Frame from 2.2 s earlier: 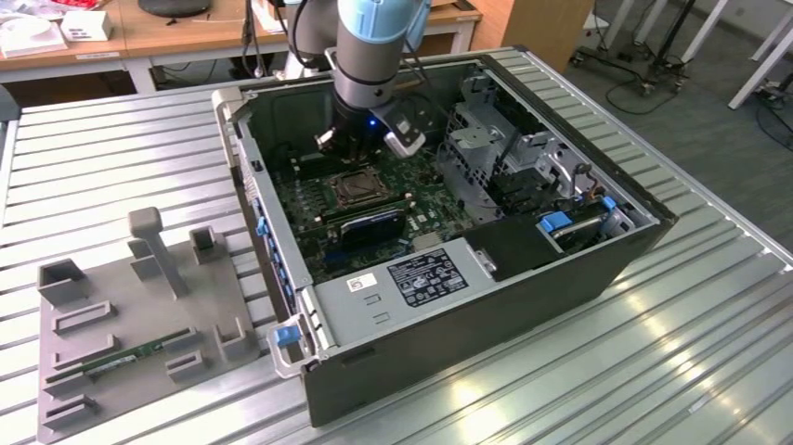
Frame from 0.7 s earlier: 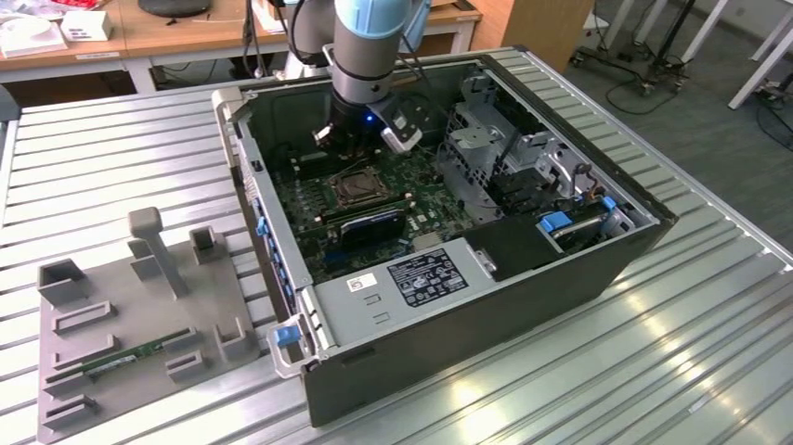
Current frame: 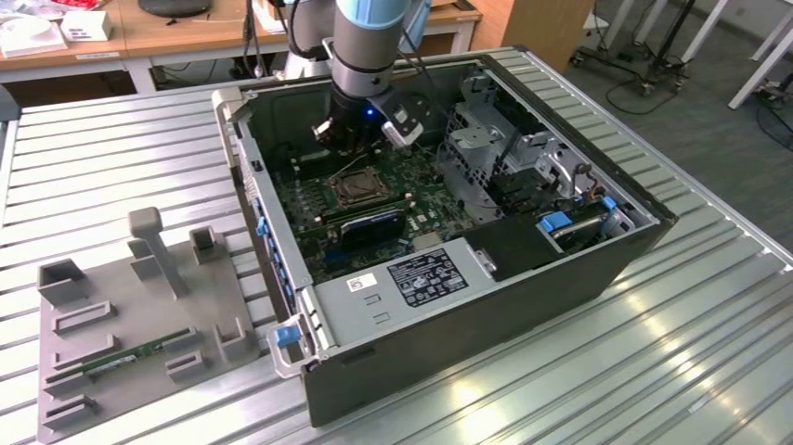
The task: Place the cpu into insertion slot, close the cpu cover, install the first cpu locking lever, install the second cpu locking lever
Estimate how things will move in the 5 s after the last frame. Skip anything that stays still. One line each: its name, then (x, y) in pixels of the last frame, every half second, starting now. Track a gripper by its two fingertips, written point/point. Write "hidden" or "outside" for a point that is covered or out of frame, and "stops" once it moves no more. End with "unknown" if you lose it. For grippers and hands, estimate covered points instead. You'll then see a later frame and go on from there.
gripper: (350, 160)/(350, 161) (350, 158)/(350, 158) (350, 156)/(350, 156) (351, 158)/(351, 158) (350, 157)/(350, 157) (350, 153)/(350, 154) (350, 147)/(350, 147) (349, 143)/(348, 143) (348, 141)/(347, 141) (345, 143)/(344, 143) (347, 148)/(347, 148)

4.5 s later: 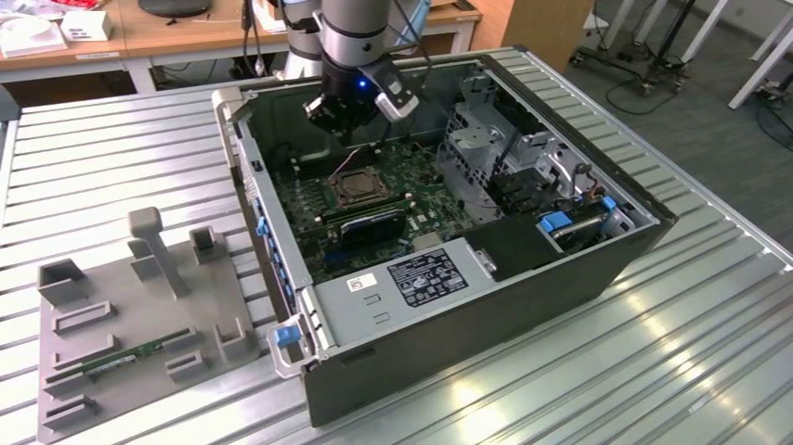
gripper: (345, 143)/(344, 143) (347, 148)/(347, 148) (347, 153)/(347, 153) (346, 157)/(346, 157) stops

